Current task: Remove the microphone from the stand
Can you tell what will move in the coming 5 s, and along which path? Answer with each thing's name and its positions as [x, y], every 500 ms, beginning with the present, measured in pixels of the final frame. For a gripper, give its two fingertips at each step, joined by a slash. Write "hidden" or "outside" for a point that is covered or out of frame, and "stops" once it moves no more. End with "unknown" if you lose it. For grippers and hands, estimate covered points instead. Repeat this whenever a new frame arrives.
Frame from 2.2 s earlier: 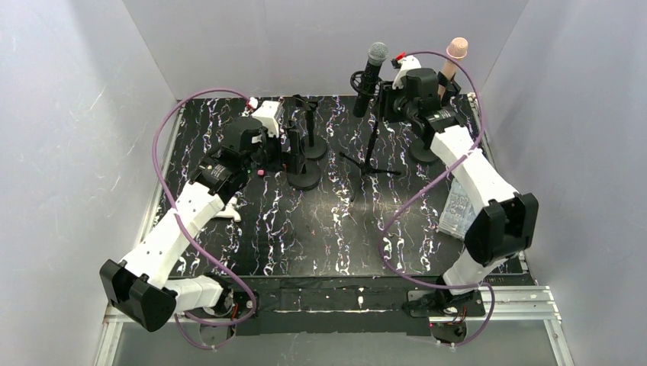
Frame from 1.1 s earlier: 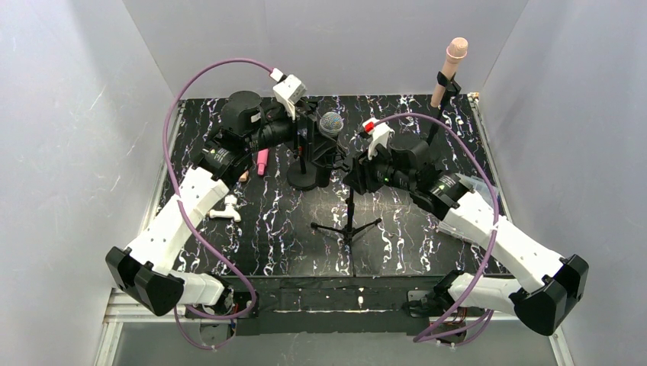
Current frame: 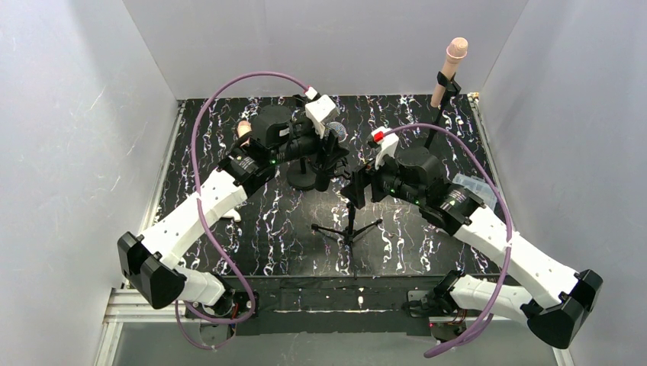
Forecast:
black microphone with silver head: [330, 156] [330, 158] [331, 160] [332, 162] [332, 162] [331, 159] [328, 149] [311, 132] [290, 114] [265, 102] [233, 108]
robot's left gripper: [340, 138]/[349, 150] [343, 142]/[351, 154] [346, 144]/[353, 157] [348, 146]/[354, 160] [349, 148]/[355, 162] [350, 144]/[355, 158] [351, 129]/[356, 146] [340, 116]/[345, 135] [289, 74]/[305, 85] [250, 69]/[267, 73] [216, 90]/[231, 89]
robot's right gripper: [341, 190]/[363, 175] [340, 179]/[357, 169] [341, 180]/[349, 174] [341, 190]/[345, 188] [340, 192]/[343, 191] [341, 193]/[345, 193] [341, 195]/[345, 195] [341, 193]/[345, 193] [339, 190]/[350, 188] [343, 182]/[356, 175] [359, 166]/[381, 157]

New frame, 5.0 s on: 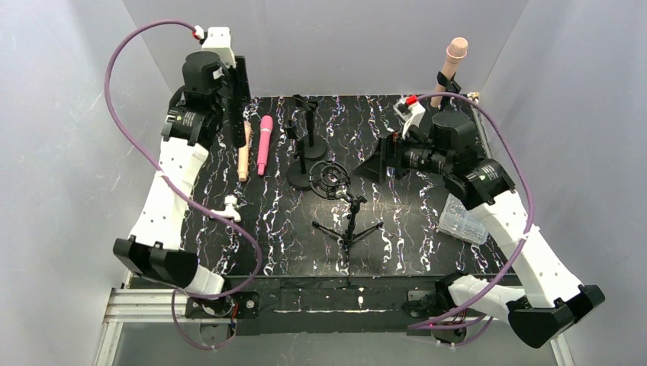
black microphone with silver head: [235, 106] [219, 122] [219, 140] [221, 146] [222, 151] stops
robot's left gripper: [228, 81]/[244, 81] [207, 112]/[220, 109] [213, 123]/[224, 120] [220, 142]/[230, 139] [220, 142]/[230, 138] [217, 141]/[232, 137] [216, 141]/[233, 136] [213, 137]/[233, 131] [198, 120]/[223, 112] [191, 108]/[220, 98] [222, 135]/[251, 130]
robot's right gripper: [354, 170]/[373, 160] [363, 167]/[388, 160] [361, 168]/[387, 161] [360, 166]/[386, 161] [360, 165]/[386, 159] [360, 165]/[385, 159] [359, 165]/[385, 159] [359, 165]/[384, 159] [361, 162]/[385, 153] [350, 197]/[372, 177] [337, 207]/[353, 188]

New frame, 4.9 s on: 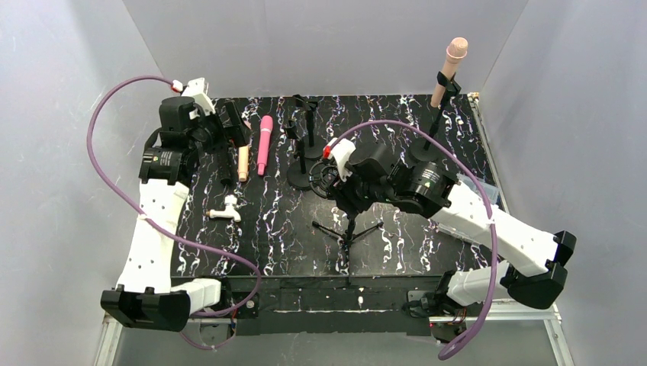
black tripod stand with shock mount: [347, 206] [349, 205] [363, 201] [363, 152] [356, 113] [352, 111] stops
robot's left gripper: [221, 136]/[251, 131] [224, 136]/[254, 132] [226, 136]/[256, 133] [233, 138]/[261, 134] [240, 139]/[268, 136] [245, 140]/[272, 138] [247, 141]/[274, 139] [247, 141]/[275, 139] [248, 141]/[275, 140] [253, 142]/[281, 142] [265, 149]/[291, 150]
robot's right gripper: [338, 206]/[351, 190] [344, 199]/[354, 189] [356, 181]/[367, 172] [355, 125]/[367, 120] [355, 91]/[367, 88] [350, 93]/[361, 90] [342, 93]/[360, 87] [336, 97]/[359, 89] [346, 85]/[377, 78] [402, 97]/[439, 97] [432, 89]/[467, 89]

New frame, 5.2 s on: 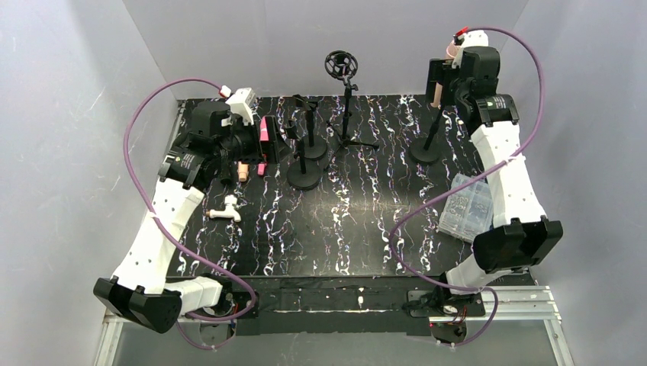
peach microphone: [449, 72] [449, 72] [449, 72] [445, 72] [435, 75] [405, 86] [364, 108] [343, 132] [336, 157] [337, 170] [333, 167]
black round-base stand with clip: [434, 119] [434, 119] [434, 119] [431, 120] [420, 126] [389, 143] [356, 169] [346, 191] [346, 210] [346, 219] [344, 213]
robot's left gripper: [265, 149]/[292, 150] [265, 149]/[292, 151] [265, 150]/[292, 153] [265, 150]/[292, 153] [276, 149]/[300, 153] [311, 160]/[327, 173] [325, 164]/[335, 184] [330, 157]/[336, 182] [328, 160]/[333, 187] [325, 163]/[330, 190] [320, 162]/[325, 191]
robot's right gripper: [432, 88]/[466, 89] [433, 82]/[466, 79] [430, 75]/[458, 72] [435, 73]/[450, 73] [421, 83]/[436, 83] [385, 94]/[399, 92] [345, 121]/[356, 115] [328, 147]/[336, 138] [328, 176]/[336, 166] [329, 179]/[338, 167] [318, 181]/[328, 166]

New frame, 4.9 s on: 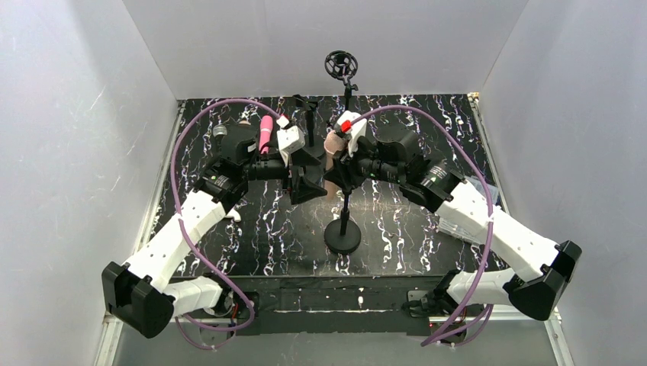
peach microphone: [334, 165] [331, 173] [332, 174] [332, 174] [333, 173] [333, 174] [334, 173] [333, 172] [321, 164] [299, 154] [287, 153]
robot's left gripper: [322, 164]/[327, 192] [321, 158]/[326, 189] [334, 159]/[334, 189] [346, 159]/[344, 184] [348, 165]/[348, 177] [344, 169]/[343, 182] [343, 170]/[342, 183] [348, 164]/[347, 177] [348, 166]/[347, 178] [328, 151]/[331, 164] [304, 141]/[312, 151]
robot's right gripper: [324, 175]/[333, 163] [316, 190]/[332, 167] [331, 200]/[350, 173] [343, 206]/[362, 179] [342, 203]/[360, 177] [348, 196]/[363, 172] [343, 198]/[356, 177] [346, 195]/[356, 178] [352, 189]/[358, 180] [352, 190]/[359, 179] [346, 197]/[362, 174]

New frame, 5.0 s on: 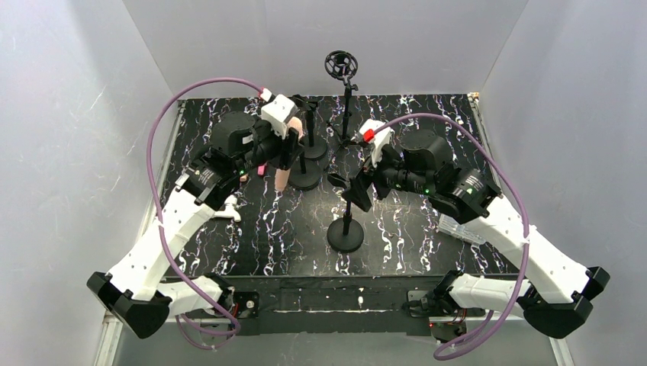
peach microphone: [288, 154] [253, 145] [207, 146] [206, 158] [206, 167] stops
robot's left gripper: [292, 137]/[302, 145] [258, 125]/[269, 127] [196, 127]/[207, 126] [200, 147]/[210, 144] [203, 158]/[212, 156] [199, 162]/[214, 158] [198, 162]/[213, 158] [193, 161]/[211, 156] [185, 152]/[206, 146] [178, 122]/[204, 115] [236, 136]/[260, 133]
robot's right gripper: [342, 193]/[362, 167] [349, 163]/[377, 144] [347, 165]/[375, 148] [345, 165]/[374, 149] [345, 165]/[375, 148] [345, 164]/[374, 148] [344, 165]/[373, 149] [342, 167]/[370, 149] [342, 166]/[370, 149] [344, 173]/[371, 155] [359, 212]/[380, 191]

